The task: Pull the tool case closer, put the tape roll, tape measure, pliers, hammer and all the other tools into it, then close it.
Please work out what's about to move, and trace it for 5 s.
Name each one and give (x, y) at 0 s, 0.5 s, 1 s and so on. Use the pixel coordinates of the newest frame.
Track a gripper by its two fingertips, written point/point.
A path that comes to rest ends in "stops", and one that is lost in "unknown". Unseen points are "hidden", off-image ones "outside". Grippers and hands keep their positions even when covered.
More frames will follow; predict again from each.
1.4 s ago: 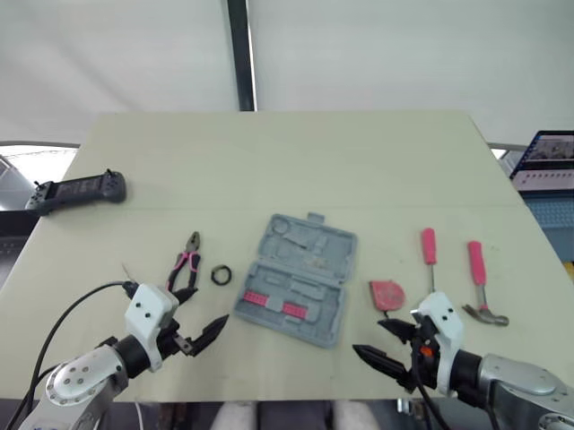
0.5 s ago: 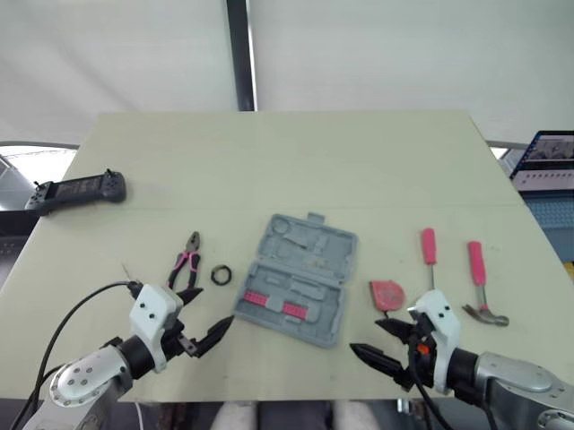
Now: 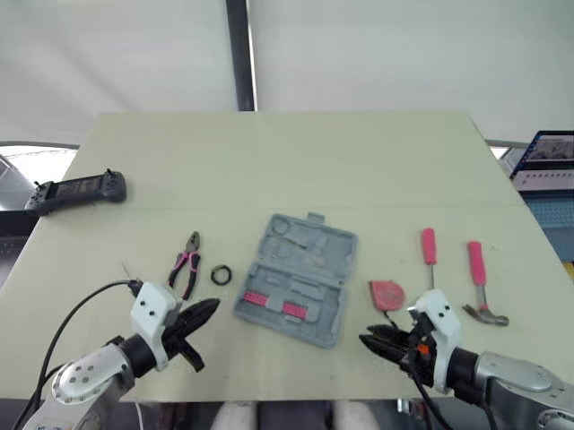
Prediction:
grey tool case: (296, 280) (295, 280) (293, 280) (291, 280) (289, 280) (288, 282) (290, 291) (295, 305) (299, 318) (300, 328) (301, 336)
left gripper: (219, 299)/(220, 302) (226, 283)/(227, 285) (233, 266)/(234, 269) (241, 254)/(242, 256) (249, 257)/(250, 260) (251, 261)/(251, 264) (251, 273)/(251, 276) (251, 290)/(251, 293) (250, 307)/(250, 310) (251, 317)/(251, 320) (252, 324)/(252, 327)
right gripper: (367, 328)/(359, 336) (362, 312)/(356, 318) (357, 297)/(353, 301) (352, 285)/(350, 287) (345, 286)/(344, 289) (338, 284)/(336, 287) (336, 288)/(335, 290) (340, 297)/(338, 300) (343, 308)/(342, 311) (345, 317)/(344, 320) (347, 324)/(346, 327)

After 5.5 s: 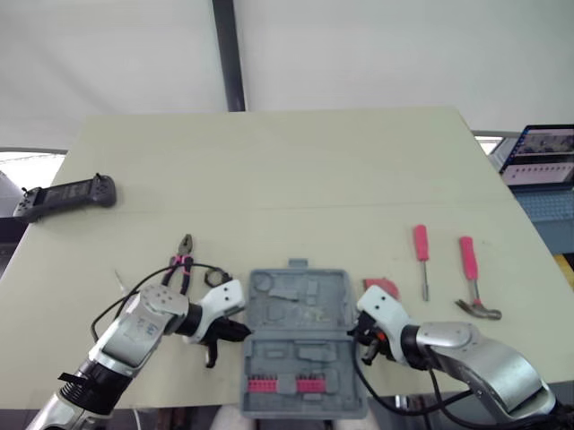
grey tool case: (302, 343) (302, 348) (302, 350) (302, 352) (304, 353) (306, 353) stops
left gripper: (252, 331)/(252, 334) (252, 336)/(252, 339) (252, 339)/(252, 341) (252, 341)/(252, 344) (248, 345)/(248, 348) (228, 316)/(229, 318) (177, 329)/(200, 356) (161, 343)/(189, 376) (167, 325)/(193, 359) (176, 300)/(199, 334) (191, 288)/(210, 320)
right gripper: (348, 331)/(347, 334) (348, 335)/(347, 338) (348, 338)/(348, 340) (349, 340)/(348, 343) (352, 339)/(351, 341) (379, 329)/(378, 332) (406, 330)/(390, 355) (415, 336)/(395, 370) (405, 326)/(388, 366) (391, 311)/(377, 359) (389, 312)/(375, 359)

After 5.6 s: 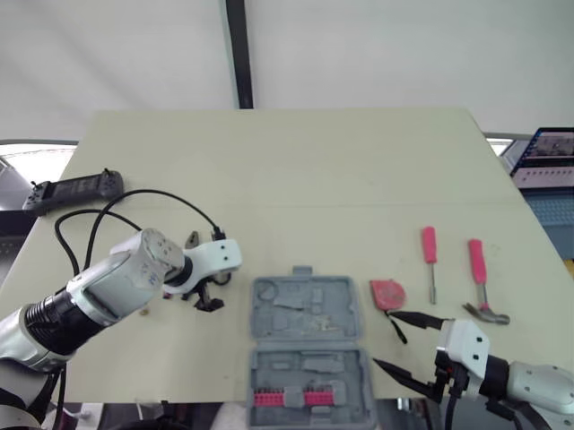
black tape roll: (221, 275) (221, 275) (220, 276) (218, 277) (218, 278) (218, 278) (218, 278) (225, 281) (249, 279) (257, 287) (261, 286)
left gripper: (210, 274)/(223, 303) (214, 275)/(227, 303) (218, 277)/(227, 298) (221, 281)/(225, 288) (222, 281)/(224, 286) (222, 281)/(224, 286) (222, 282)/(224, 287) (229, 285)/(229, 290) (252, 286)/(252, 290) (260, 292)/(259, 296) (264, 291)/(262, 296)
right gripper: (387, 313)/(372, 358) (387, 313)/(372, 358) (387, 312)/(370, 357) (387, 310)/(369, 356) (386, 309)/(368, 355) (388, 305)/(368, 351) (389, 301)/(366, 346) (386, 300)/(364, 343) (379, 304)/(359, 349) (379, 310)/(359, 357) (381, 312)/(360, 358)

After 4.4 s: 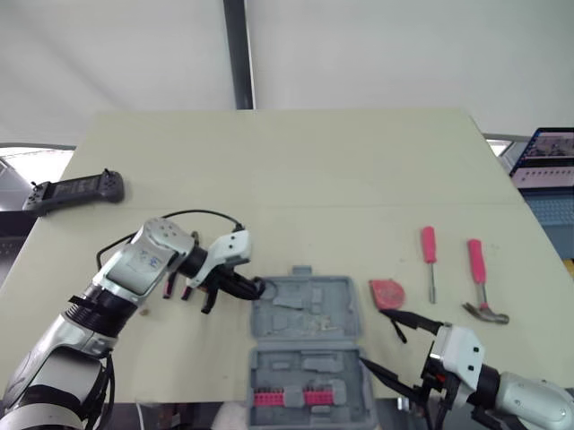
left gripper: (259, 292)/(258, 297) (263, 291)/(262, 296) (267, 291)/(265, 295) (268, 290)/(266, 295) (269, 288)/(267, 299) (271, 279)/(269, 302) (273, 271)/(272, 293) (273, 275)/(272, 295) (273, 279)/(273, 298) (273, 277)/(274, 294) (270, 251)/(277, 268)

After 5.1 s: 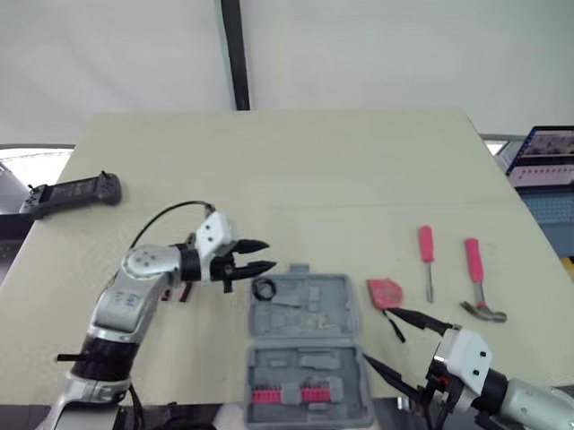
pink tape measure: (387, 294) (392, 297) (392, 297) (390, 295) (387, 294) (387, 294) (387, 294) (387, 294) (387, 299) (388, 318) (389, 333)
left gripper: (269, 245)/(277, 262) (197, 320)/(225, 347) (175, 352)/(205, 381) (204, 329)/(227, 368) (225, 314)/(242, 363) (226, 312)/(245, 360) (232, 307)/(252, 355) (236, 300)/(257, 348) (237, 299)/(258, 347) (243, 308)/(261, 359) (242, 329)/(254, 387)
right gripper: (386, 308)/(362, 353) (392, 313)/(368, 354) (423, 325)/(396, 362) (430, 322)/(399, 352) (432, 319)/(396, 336) (415, 318)/(380, 328) (405, 315)/(371, 322) (395, 315)/(378, 319) (390, 321)/(385, 323) (391, 340)/(386, 342) (392, 355)/(387, 357)

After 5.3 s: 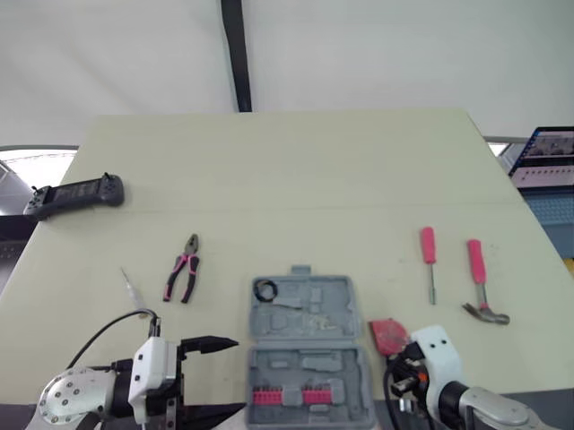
pink tape measure: (389, 336) (389, 336) (389, 336) (389, 336) (389, 336) (389, 336) (389, 336) (391, 334) (380, 304) (353, 296) (334, 291)
left gripper: (239, 343)/(247, 404) (241, 343)/(248, 403) (241, 344)/(248, 405) (237, 347)/(243, 411) (234, 350)/(239, 418) (236, 352)/(243, 421) (238, 349)/(246, 418) (240, 346)/(248, 415) (218, 316)/(234, 367) (214, 308)/(231, 356) (213, 304)/(230, 351)
right gripper: (392, 358)/(387, 360) (416, 348)/(394, 363) (425, 336)/(398, 364) (406, 322)/(397, 360) (390, 311)/(396, 357) (389, 316)/(397, 361) (384, 318)/(391, 358) (383, 317)/(387, 354) (377, 289)/(377, 324) (349, 282)/(351, 314) (330, 278)/(333, 309)

